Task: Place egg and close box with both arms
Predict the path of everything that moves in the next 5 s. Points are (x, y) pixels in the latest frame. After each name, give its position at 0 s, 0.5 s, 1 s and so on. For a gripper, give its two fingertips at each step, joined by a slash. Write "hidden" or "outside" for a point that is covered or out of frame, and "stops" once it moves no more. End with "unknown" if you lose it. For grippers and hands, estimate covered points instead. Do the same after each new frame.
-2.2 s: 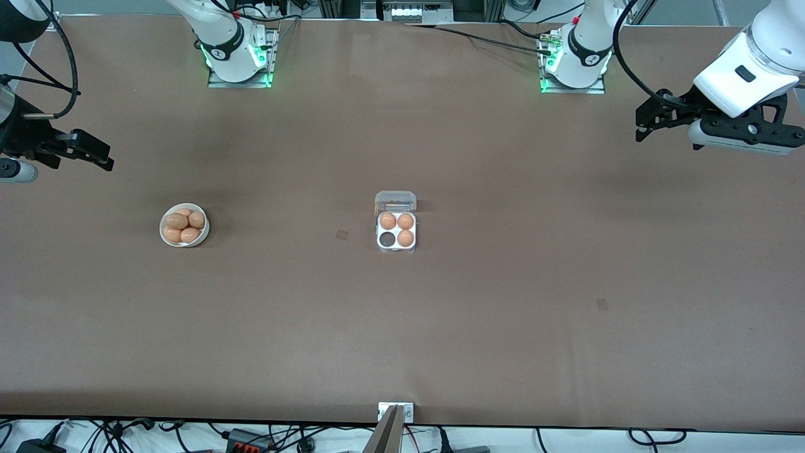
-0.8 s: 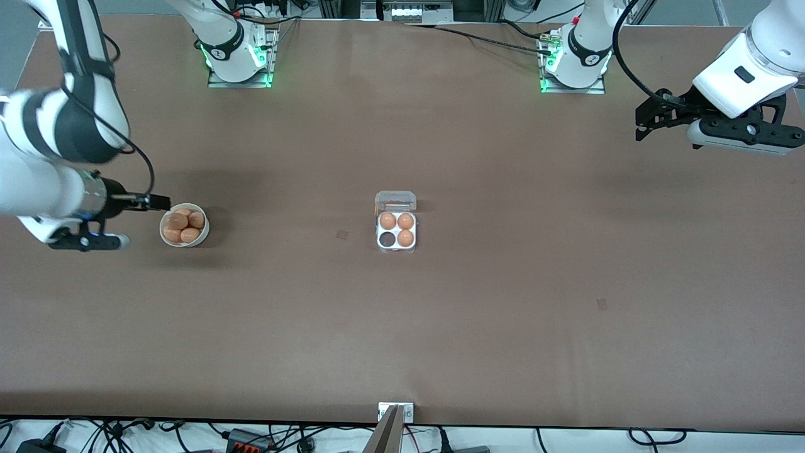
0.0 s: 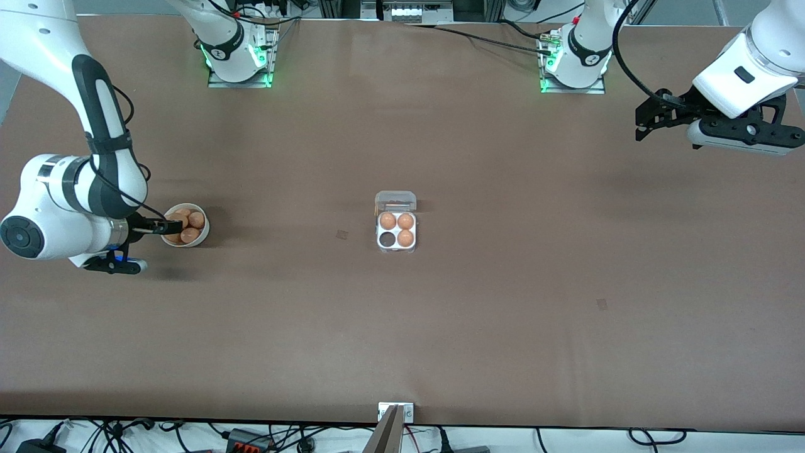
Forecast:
brown egg: (177, 221) (177, 221) (177, 221) (177, 223) (216, 233) (292, 242) (352, 243) (382, 239) stops
robot's right gripper: (144, 221)/(178, 224) (154, 220)/(186, 224) (162, 220)/(187, 222) (168, 221)/(184, 222) (187, 235)/(204, 232) (288, 243)/(306, 238) (348, 246)/(365, 243) (368, 240)/(384, 236) (371, 237)/(387, 233) (374, 237)/(390, 233) (360, 243)/(395, 237)

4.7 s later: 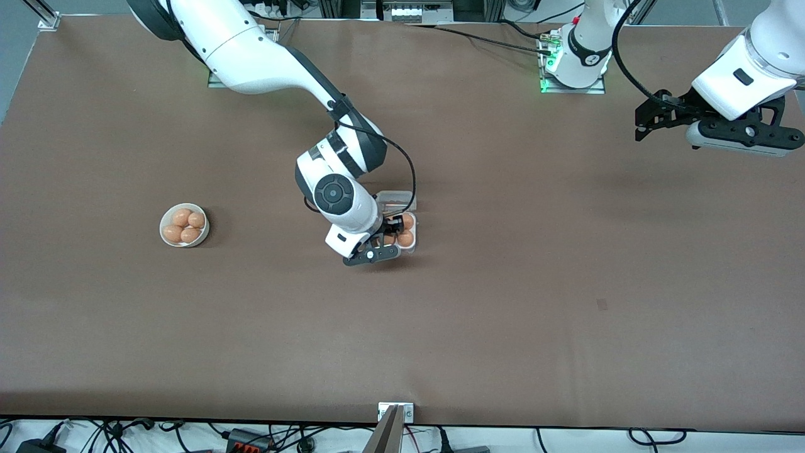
robot's left gripper: (639, 137)/(691, 145) (639, 137)/(692, 145) (637, 136)/(689, 144) (633, 136)/(682, 143) (629, 149)/(664, 155) (627, 148)/(629, 149) (542, 138)/(542, 138) (455, 143)/(456, 144) (417, 162)/(417, 163) (402, 182)/(403, 183) (398, 214)/(399, 214)
robot's right gripper: (371, 238)/(394, 233) (342, 247)/(379, 242) (247, 245)/(288, 247) (142, 250)/(185, 254) (57, 224)/(104, 228) (45, 191)/(95, 193) (56, 173)/(105, 175) stops

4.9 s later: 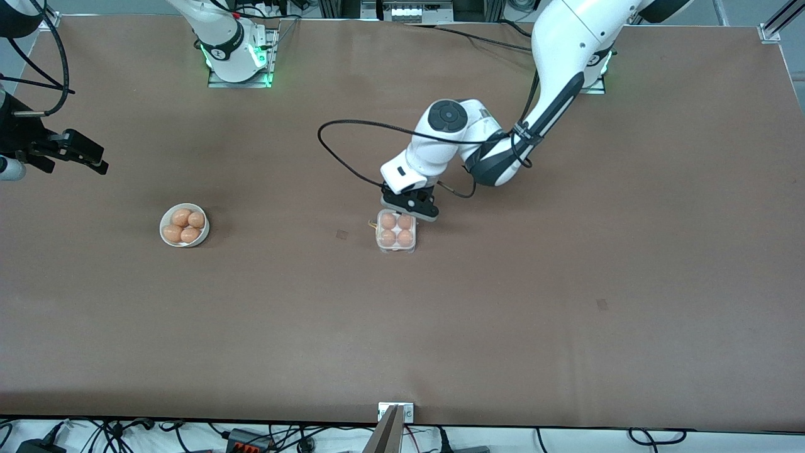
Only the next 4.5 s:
robot's left gripper: (398, 211)/(398, 211) (416, 220)/(417, 220) (490, 204)/(492, 204) (552, 191)/(580, 198) (597, 177)/(646, 184) (637, 162)/(687, 165) (655, 157)/(710, 161) stops

